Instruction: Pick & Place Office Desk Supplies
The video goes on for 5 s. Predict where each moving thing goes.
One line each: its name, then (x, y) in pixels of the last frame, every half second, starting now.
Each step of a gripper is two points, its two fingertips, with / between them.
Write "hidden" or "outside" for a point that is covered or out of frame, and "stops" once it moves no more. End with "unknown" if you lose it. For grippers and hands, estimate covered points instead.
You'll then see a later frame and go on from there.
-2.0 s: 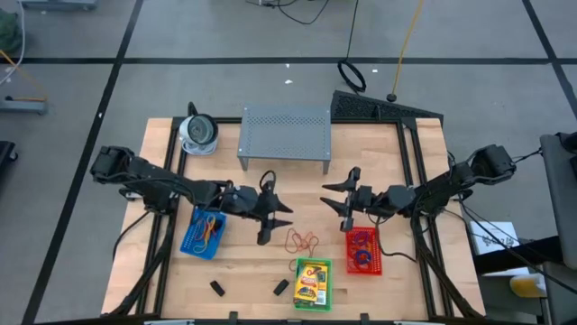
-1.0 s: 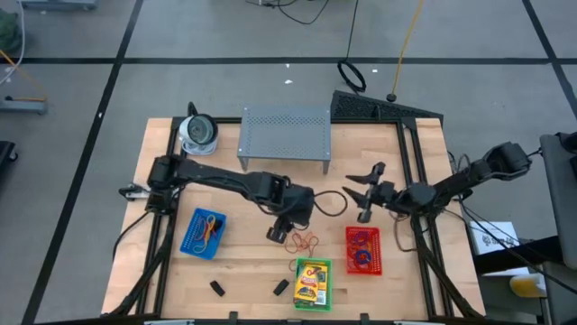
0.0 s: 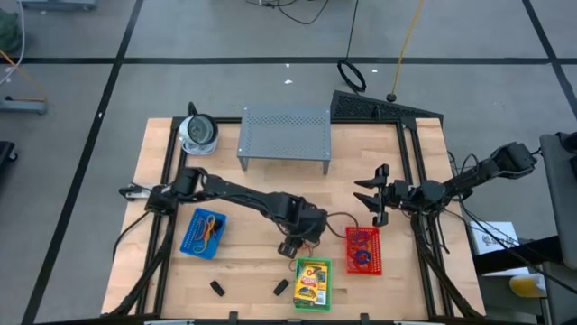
red rubber band: hidden hidden hidden hidden hidden (288, 231) (264, 230) (233, 229) (208, 227) hidden hidden
robot's left gripper: (307, 233)/(302, 243) (301, 232)/(297, 241) (299, 228)/(296, 238) (295, 238)/(293, 243) (291, 235)/(291, 235) (283, 216)/(283, 217) (270, 209)/(270, 209) (240, 212)/(240, 212) (197, 211)/(197, 211) (206, 230)/(206, 230) (202, 233)/(203, 234)

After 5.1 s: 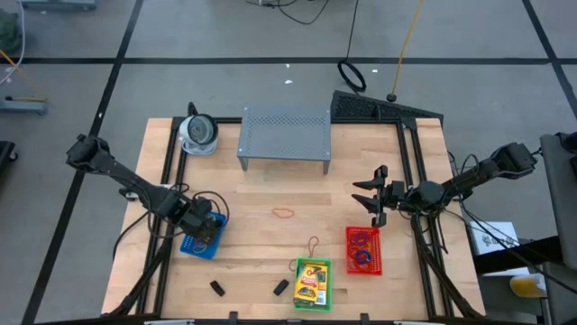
robot's left gripper: (202, 232)/(204, 234) (199, 231)/(206, 236) (194, 226)/(202, 231) (207, 215)/(215, 221) (196, 220)/(205, 225) (194, 228)/(203, 233) (197, 226)/(206, 231) (193, 228)/(202, 233) (195, 229)/(204, 235) (196, 229)/(205, 235) (199, 224)/(208, 230)
robot's right gripper: (352, 194)/(353, 184) (352, 194)/(353, 184) (352, 194)/(353, 184) (353, 194)/(353, 184) (353, 194)/(353, 184) (353, 194)/(353, 184) (353, 194)/(353, 184) (353, 194)/(353, 184) (353, 194)/(353, 184) (353, 194)/(353, 185) (339, 204)/(339, 194)

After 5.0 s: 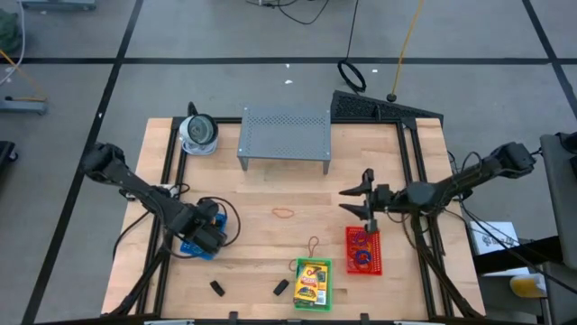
robot's left gripper: (199, 224)/(208, 230) (210, 219)/(218, 226) (205, 219)/(212, 227) (197, 223)/(204, 232) (201, 217)/(207, 226) (199, 218)/(206, 226) (199, 219)/(205, 227) (200, 217)/(205, 226) (221, 201)/(226, 211) (250, 186)/(253, 197) (273, 189)/(274, 199)
robot's right gripper: (339, 204)/(339, 194) (313, 207)/(312, 196) (279, 203)/(279, 193) (246, 213)/(246, 202) (236, 212)/(236, 202) (231, 211)/(232, 201) (231, 212)/(231, 202) (231, 212)/(231, 202) (266, 197)/(266, 186) (318, 193)/(318, 183) (326, 191)/(326, 182)

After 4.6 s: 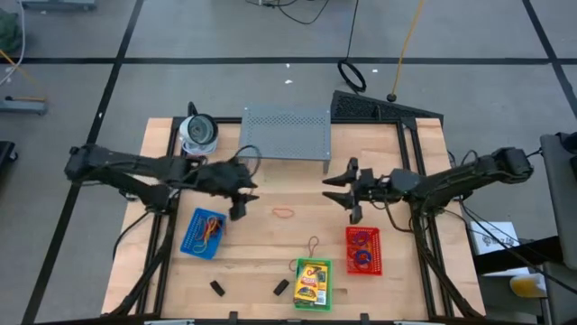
robot's left gripper: (257, 187)/(259, 197) (277, 190)/(278, 200) (285, 201)/(285, 211) (283, 207)/(283, 217) (281, 208)/(281, 219) (281, 202)/(282, 220) (284, 207)/(285, 222) (285, 210)/(286, 219) (287, 214)/(287, 217) (283, 218)/(283, 218) (274, 219)/(274, 219)

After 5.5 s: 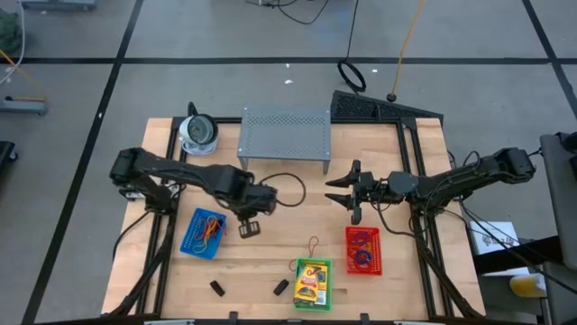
robot's left gripper: (251, 214)/(251, 214) (224, 212)/(224, 212) (211, 223)/(211, 223) (200, 227)/(201, 228) (200, 227)/(207, 234) (207, 222)/(213, 229) (228, 206)/(231, 215) (224, 195)/(224, 206) (218, 195)/(216, 206) stops
robot's right gripper: (325, 193)/(326, 184) (325, 194)/(326, 184) (325, 194)/(325, 184) (325, 194)/(325, 185) (325, 194)/(325, 185) (326, 200)/(326, 190) (326, 197)/(326, 187) (325, 196)/(325, 186) (321, 193)/(321, 183) (310, 194)/(311, 184) (288, 206)/(289, 196)

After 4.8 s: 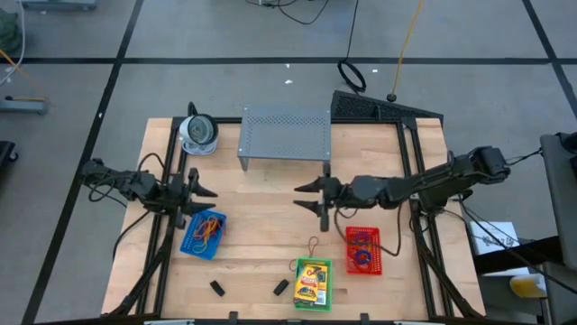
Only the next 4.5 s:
robot's right gripper: (294, 200)/(295, 190) (286, 218)/(286, 207) (293, 223)/(293, 213) (298, 238)/(295, 228) (318, 237)/(313, 228) (320, 242)/(314, 235) (317, 239)/(310, 233) (320, 246)/(313, 239) (321, 247)/(313, 242) (316, 245)/(308, 238)

